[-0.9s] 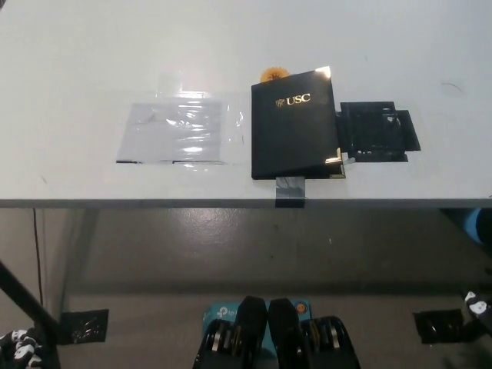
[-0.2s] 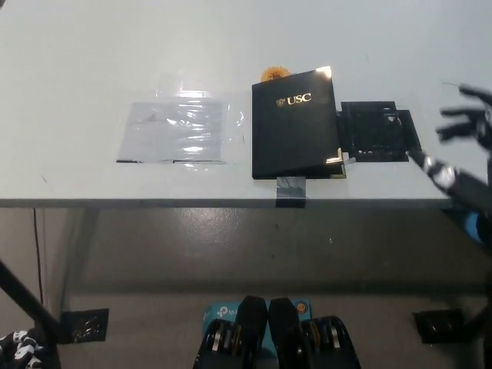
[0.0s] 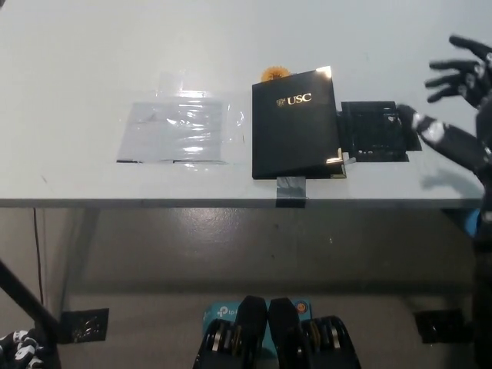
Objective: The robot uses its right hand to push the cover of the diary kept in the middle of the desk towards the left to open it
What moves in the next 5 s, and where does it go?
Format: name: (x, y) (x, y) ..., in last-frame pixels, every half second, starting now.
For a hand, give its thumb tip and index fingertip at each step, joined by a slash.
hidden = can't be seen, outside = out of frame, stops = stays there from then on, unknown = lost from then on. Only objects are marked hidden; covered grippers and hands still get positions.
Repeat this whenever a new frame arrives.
black USC diary: (295, 126) (295, 126) (295, 126) (294, 126) (294, 125) (291, 125) (289, 120) (272, 120) (256, 123) (245, 130) (249, 128)
right robot hand: (398, 108)/(451, 39) (357, 101)/(418, 66) (318, 126)/(368, 115) (314, 131)/(364, 118) (299, 142)/(345, 129) (294, 145)/(339, 135) (239, 114)/(292, 93) (211, 143)/(264, 106) (202, 195)/(232, 136) (204, 210)/(217, 150) (211, 209)/(235, 143)
left robot hand: (40, 354)/(37, 331) (42, 355)/(38, 332) (42, 354)/(39, 331) (54, 352)/(44, 333) (63, 349)/(48, 332) (65, 349)/(50, 334) (70, 351)/(55, 336) (70, 356)/(59, 332) (73, 353)/(65, 321) (76, 345)/(70, 315) (77, 353)/(74, 328)

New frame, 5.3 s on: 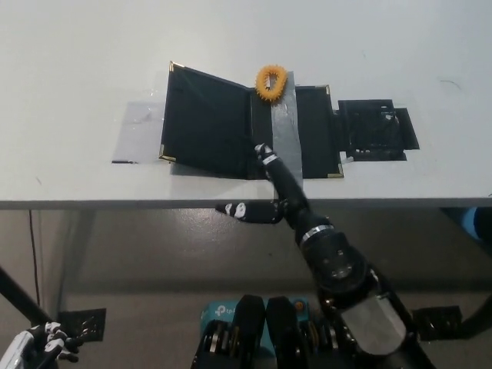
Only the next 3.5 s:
right robot hand: (216, 208)/(246, 139) (279, 188)/(318, 130) (388, 218)/(425, 189) (464, 264)/(490, 251) outside (465, 303)/(490, 291) (466, 295)/(489, 278) (464, 291)/(487, 271)
left robot hand: (78, 358)/(77, 335) (79, 364)/(80, 344) (75, 367)/(79, 351) (66, 362)/(61, 346) (49, 354)/(35, 336) (38, 347)/(21, 329) (39, 343)/(16, 325) (40, 349)/(17, 331)

